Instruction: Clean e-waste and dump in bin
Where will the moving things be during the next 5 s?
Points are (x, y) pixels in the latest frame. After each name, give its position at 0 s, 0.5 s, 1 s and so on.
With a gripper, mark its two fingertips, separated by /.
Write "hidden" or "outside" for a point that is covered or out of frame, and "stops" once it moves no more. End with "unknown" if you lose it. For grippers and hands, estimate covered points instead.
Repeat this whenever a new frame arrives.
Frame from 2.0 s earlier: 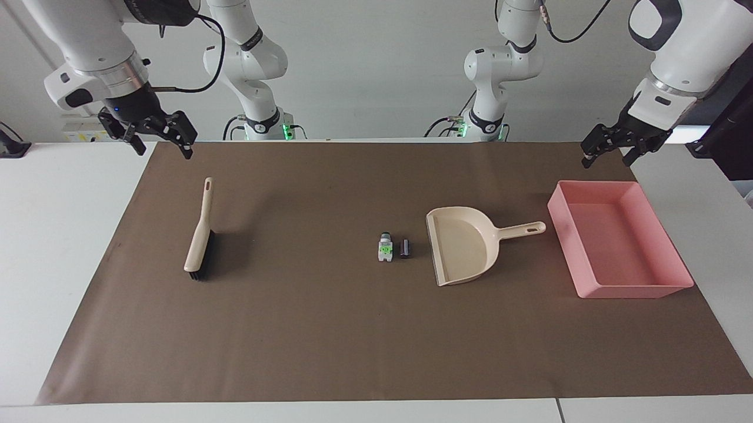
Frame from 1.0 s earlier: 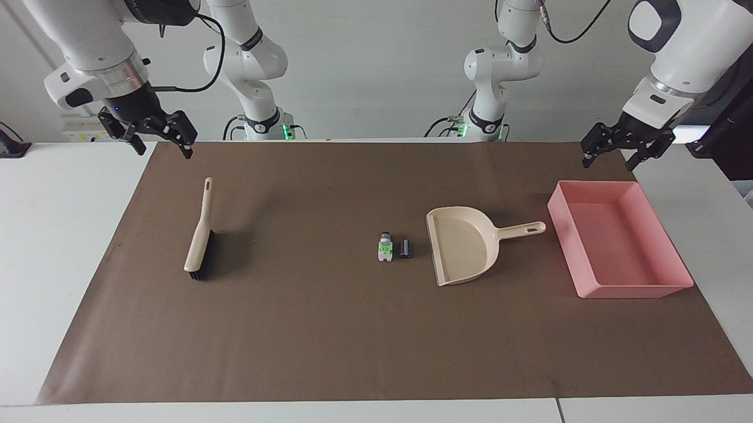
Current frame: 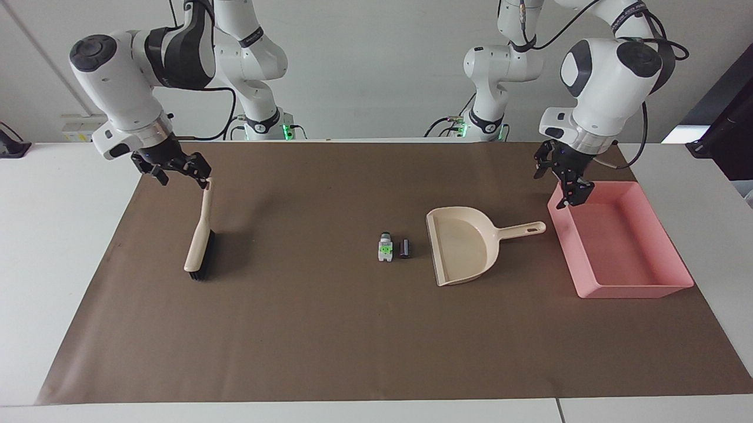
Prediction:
beige hand brush: (200, 237) (200, 237) (200, 237) (200, 237) (200, 237) (215, 237) (252, 235) (315, 228) (350, 227) (375, 228) (402, 226)
white and green electronic component: (385, 247) (385, 247) (385, 247) (385, 247) (385, 247) (385, 247) (385, 247) (385, 247) (385, 247) (393, 246) (414, 243)
small black electronic component: (405, 248) (405, 248) (405, 248) (405, 248) (405, 248) (405, 248) (405, 248) (405, 248) (405, 248) (410, 247) (429, 246)
robot's left gripper: (541, 178)/(563, 205) (525, 198)/(538, 225) (506, 213)/(519, 238) (498, 215)/(510, 240) (500, 222)/(508, 238) (508, 226)/(513, 235) (518, 226)/(523, 235) (500, 239)/(503, 248) (494, 237)/(496, 247) stops
robot's right gripper: (166, 183)/(202, 186) (178, 206)/(211, 206) (191, 210)/(221, 208) (195, 210)/(222, 208) (202, 210)/(217, 209) (209, 207)/(218, 206) (250, 203)/(259, 202) (309, 196)/(318, 196) (343, 200)/(352, 200) (361, 202)/(369, 202) (400, 199)/(408, 198)

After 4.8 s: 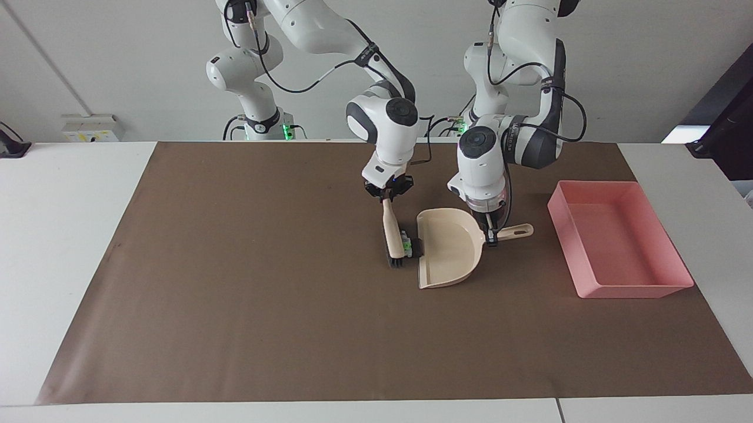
beige hand brush: (393, 227) (419, 224) (406, 212) (325, 212) (225, 230) (192, 235) stops
beige dustpan: (454, 246) (455, 245) (456, 245) (476, 241) (534, 225) (605, 214) (656, 213) (677, 213) (693, 202) (680, 188) (613, 193)
white and green electronic component: (405, 244) (431, 239) (445, 237) (463, 233) (520, 217) (591, 205) (639, 204) (652, 206) hidden hidden hidden
small black electronic component: (418, 247) (452, 245) (470, 245) (491, 240) (550, 223) (622, 211) (666, 210) (643, 220) (614, 233) (630, 237) (632, 237)
robot's left gripper: (492, 236)/(494, 245) (492, 237)/(494, 246) (495, 240)/(497, 249) (509, 238)/(512, 248) (577, 215)/(583, 224) (658, 195)/(667, 204) (716, 193)/(724, 202) (731, 193)/(737, 203) outside outside (670, 173)/(676, 183)
robot's right gripper: (382, 201)/(390, 201) (418, 197)/(426, 195) (416, 182)/(425, 179) (323, 174)/(333, 174) (216, 195)/(226, 194) (189, 204)/(198, 203) (197, 207)/(205, 206) (198, 207)/(207, 207) (196, 208)/(208, 207) (180, 206)/(211, 204) (143, 195)/(184, 195)

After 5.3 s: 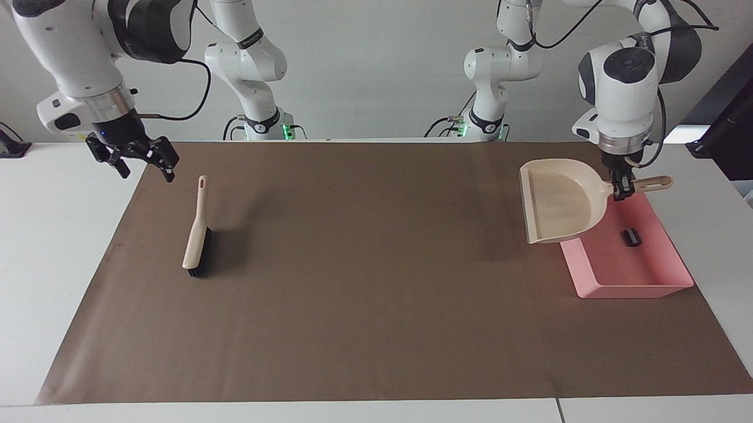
beige dustpan: (568, 200) (494, 217) (480, 228) stops
robot's left gripper: (613, 189)/(616, 199) (536, 212)/(537, 221) (519, 225)/(521, 235) (516, 227)/(517, 236) (516, 220)/(520, 237) (528, 201)/(552, 220) (544, 201)/(578, 211) (577, 184)/(614, 185) (605, 153)/(645, 152) (606, 147)/(646, 146) (602, 154)/(641, 153)
robot's right gripper: (124, 171)/(166, 175) (117, 139)/(157, 147) (124, 143)/(165, 151) (135, 144)/(177, 151) (135, 144)/(177, 150) (138, 144)/(181, 150) (148, 144)/(191, 149) stops

